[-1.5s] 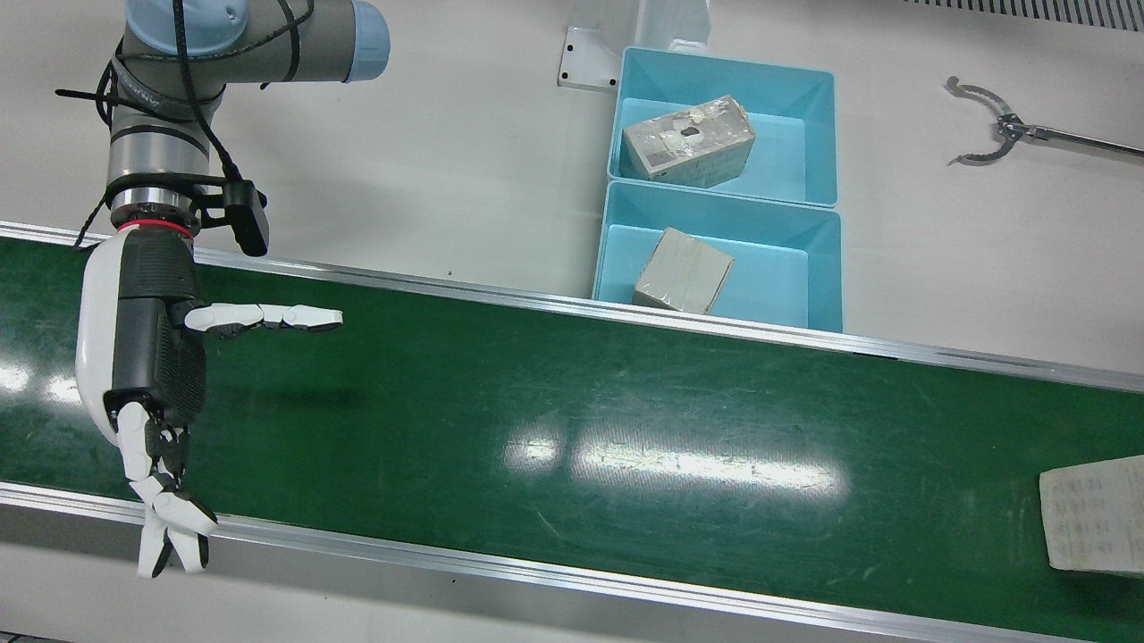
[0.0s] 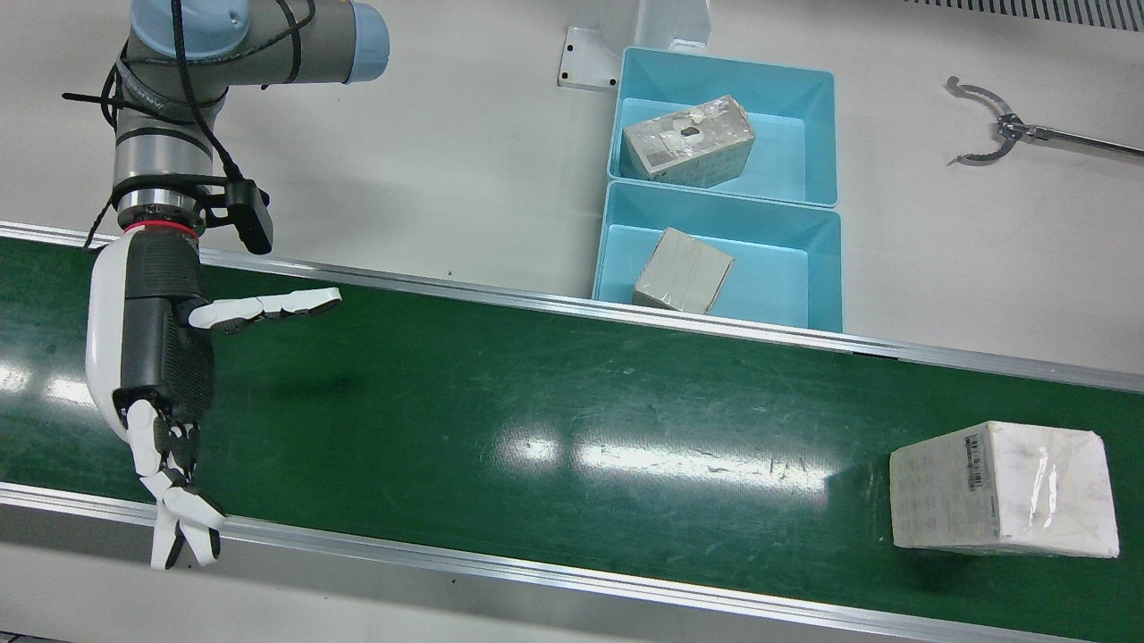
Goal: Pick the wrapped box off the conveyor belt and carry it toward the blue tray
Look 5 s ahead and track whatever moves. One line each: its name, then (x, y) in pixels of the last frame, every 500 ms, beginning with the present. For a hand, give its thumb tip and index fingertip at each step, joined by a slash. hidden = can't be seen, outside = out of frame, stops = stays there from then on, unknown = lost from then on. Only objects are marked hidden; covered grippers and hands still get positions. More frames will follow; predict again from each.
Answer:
white plastic-wrapped box: (1003, 489) (944, 480) (885, 472) (824, 463) (764, 455) (706, 447) (660, 440) (615, 434) (551, 425) (483, 416) (427, 410)
white five-fingered robot hand: (338, 295)/(222, 520) (345, 297)/(238, 515) (352, 300)/(254, 511) (352, 299)/(254, 514) (352, 299)/(255, 517) (354, 299)/(258, 519) (361, 303)/(270, 514) (368, 306)/(282, 510) (372, 309)/(288, 508) (374, 310)/(293, 508) (377, 319)/(304, 505)

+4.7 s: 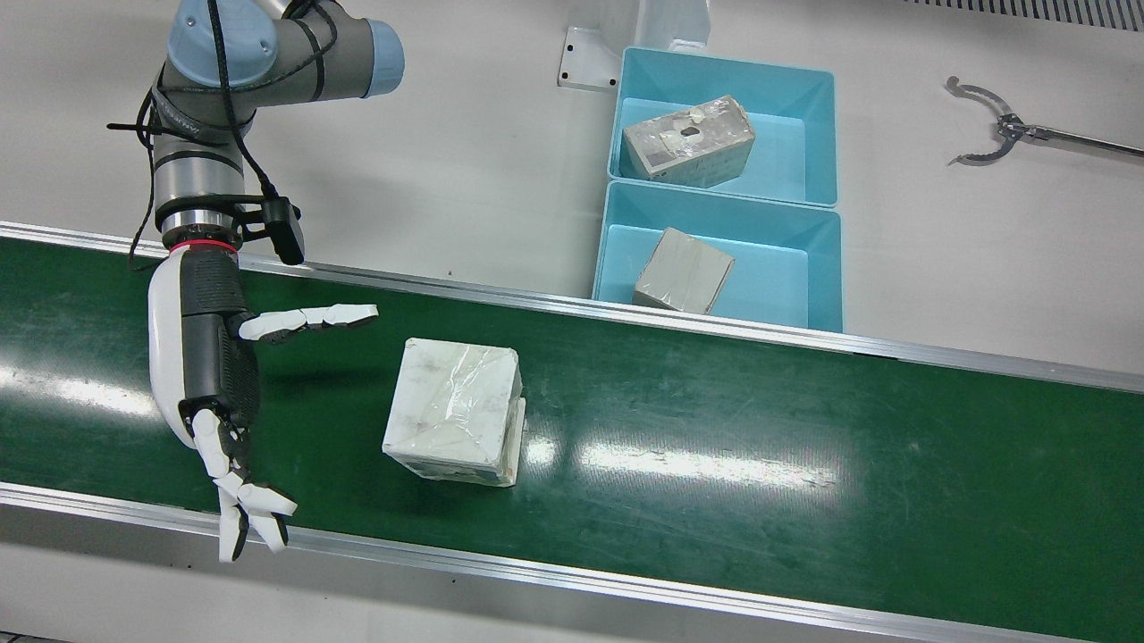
white plastic-wrapped box: (456, 413) (409, 408) (361, 404) (334, 389) (385, 334) (436, 279) (519, 226) (616, 190) (665, 172) (713, 155) (759, 188)
white five-fingered robot hand: (375, 311)/(295, 507) (378, 324)/(310, 504) (380, 338)/(326, 501) (390, 335)/(346, 488) (427, 266)/(385, 434) (464, 198)/(423, 380) (532, 141)/(502, 328) (615, 113)/(608, 289) (651, 104)/(666, 267) (686, 96)/(725, 244) (712, 90)/(762, 231)

